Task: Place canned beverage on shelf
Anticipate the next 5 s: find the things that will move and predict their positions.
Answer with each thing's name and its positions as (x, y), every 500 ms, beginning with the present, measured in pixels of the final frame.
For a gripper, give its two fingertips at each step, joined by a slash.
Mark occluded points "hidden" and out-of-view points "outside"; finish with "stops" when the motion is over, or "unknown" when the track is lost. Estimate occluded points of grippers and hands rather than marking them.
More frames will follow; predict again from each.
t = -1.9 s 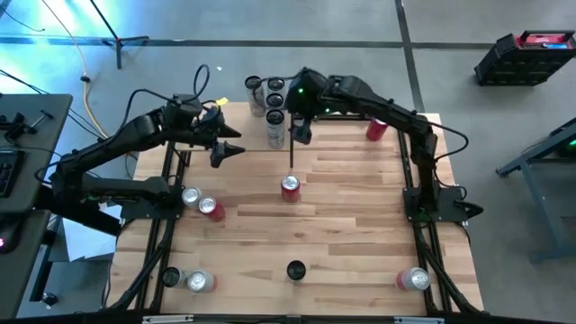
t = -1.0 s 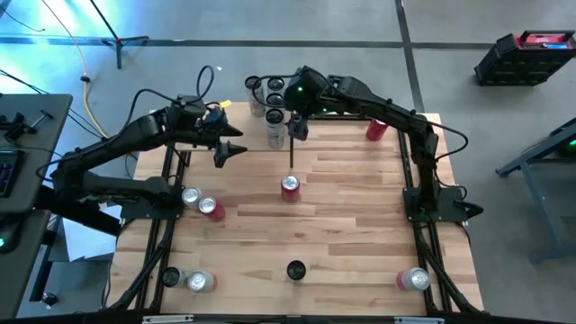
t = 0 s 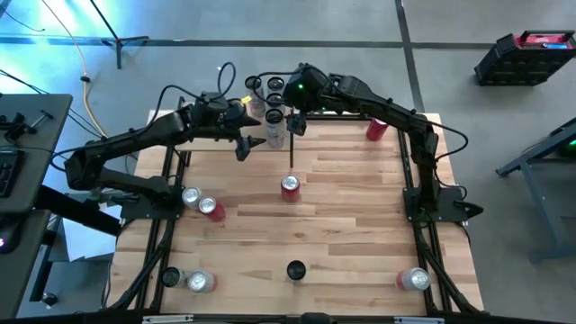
robot's left gripper: (262, 124)/(266, 140) (259, 117)/(265, 133) (264, 121)/(269, 138) (262, 116)/(268, 132) (265, 121)/(270, 137) (262, 120)/(268, 136) (262, 120)/(268, 136) (263, 121)/(269, 136) (264, 121)/(269, 137) (242, 125)/(246, 142) (194, 179)/(198, 194)
robot's right gripper: (285, 116)/(292, 95) (284, 117)/(292, 96) (285, 117)/(292, 95) (286, 115)/(293, 93) (286, 116)/(294, 94) (287, 123)/(293, 101) (286, 122)/(293, 101) (286, 120)/(293, 99) (286, 120)/(293, 99) (306, 112)/(317, 91) (322, 110)/(334, 87)

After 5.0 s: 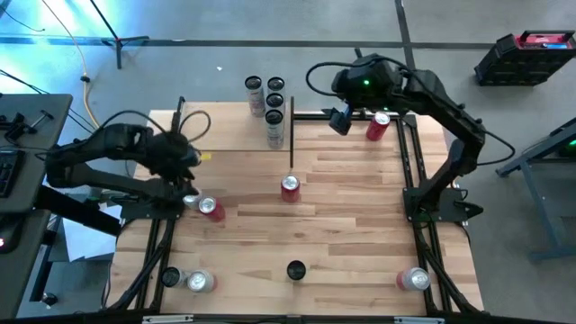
tall white can with black lid: (176, 277) (176, 277) (176, 277) (176, 277) (176, 277) hidden hidden hidden (187, 255) (206, 213) (232, 145)
robot's left gripper: (194, 179)/(198, 194) (184, 216)/(185, 232) (164, 244)/(161, 263) (155, 262)/(156, 282) (161, 270)/(167, 291) (166, 264)/(177, 286) (165, 269)/(176, 290) (165, 267)/(176, 284) (160, 254)/(167, 269) (200, 206)/(203, 220) (216, 132)/(219, 147)
robot's right gripper: (322, 110)/(334, 87) (324, 137)/(339, 116) (298, 161)/(316, 144) (300, 177)/(319, 156) (297, 209)/(312, 183) (296, 209)/(312, 183) (296, 209)/(311, 183) (297, 211)/(312, 185) (297, 215)/(311, 188) (293, 193)/(307, 168) (300, 125)/(320, 102)

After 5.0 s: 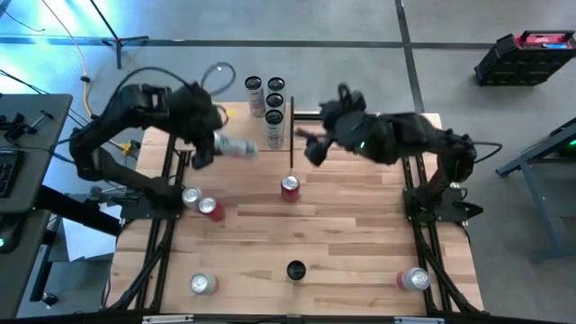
tall white can with black lid: (232, 146) (230, 139) (228, 131) (225, 125) (214, 133) (211, 136) (212, 135) (213, 132) (213, 127) (212, 122) (214, 107)
robot's left gripper: (217, 137)/(220, 152) (204, 103)/(211, 117) (216, 115)/(220, 128) (214, 118)/(219, 132) (198, 127)/(204, 140) (196, 130)/(201, 143) (197, 126)/(203, 140) (199, 125)/(205, 139) (198, 121)/(203, 135) (198, 118)/(204, 131) (197, 106)/(204, 124)
robot's right gripper: (299, 129)/(318, 107) (306, 100)/(326, 79) (323, 106)/(336, 81) (307, 108)/(314, 82) (266, 122)/(268, 94) (242, 144)/(242, 117) (233, 150)/(236, 123) (232, 146)/(237, 121) (229, 137)/(235, 113) (230, 128)/(235, 110) (230, 122)/(237, 106)

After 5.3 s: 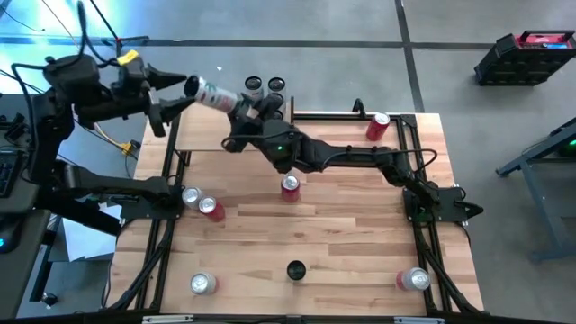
tall white can with black lid: (216, 96) (223, 86) (226, 82) (226, 81) (223, 85) (225, 105) (239, 128) (247, 127) (249, 124) (252, 120) (253, 118)
robot's left gripper: (189, 78)/(197, 98) (208, 61)/(217, 83) (208, 55)/(216, 74) (212, 57)/(219, 73) (198, 42)/(209, 57) (225, 87)/(228, 103) (239, 107)/(239, 123) (251, 104)/(249, 119) (253, 97)/(253, 112) stops
robot's right gripper: (229, 107)/(242, 93) (230, 99)/(245, 86) (230, 96)/(247, 83) (230, 96)/(246, 82) (234, 102)/(253, 79) (271, 110)/(283, 83) (286, 96)/(301, 71) (287, 94)/(304, 71) (291, 95)/(308, 73) stops

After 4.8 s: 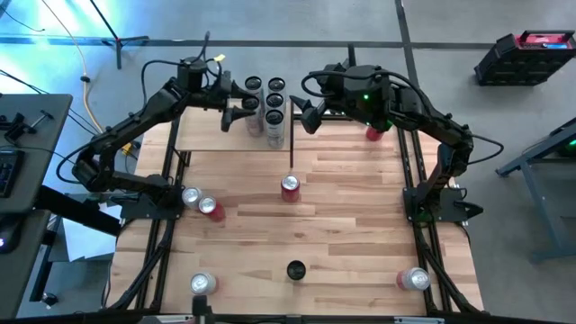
robot's left gripper: (255, 97)/(255, 111) (255, 98)/(256, 111) (256, 98)/(256, 113) (256, 98)/(256, 113) (255, 98)/(256, 113) (252, 92)/(254, 111) (240, 107)/(244, 127) (248, 135)/(250, 150) (253, 126)/(258, 138) (249, 120)/(255, 132) (237, 112)/(243, 124)

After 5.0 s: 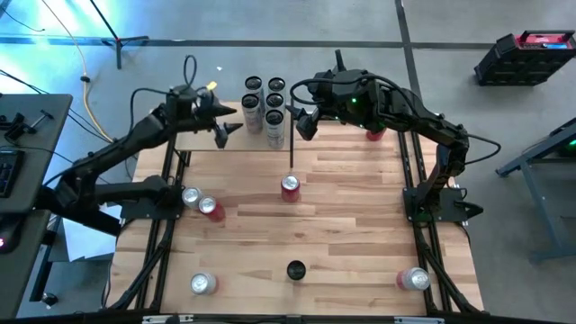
robot's left gripper: (237, 112)/(243, 124) (244, 110)/(248, 125) (245, 110)/(250, 125) (239, 101)/(245, 117) (248, 97)/(252, 115) (257, 104)/(259, 122) (254, 103)/(257, 121) (254, 98)/(257, 116) (238, 104)/(240, 123) (228, 151)/(224, 169) (253, 167)/(249, 187)
robot's right gripper: (287, 105)/(302, 83) (286, 106)/(301, 85) (286, 106)/(301, 85) (268, 117)/(280, 94) (267, 113)/(279, 92) (270, 122)/(282, 102) (270, 123)/(282, 102) (270, 123)/(282, 102) (272, 119)/(283, 97) (273, 113)/(286, 91) (297, 132)/(305, 107)

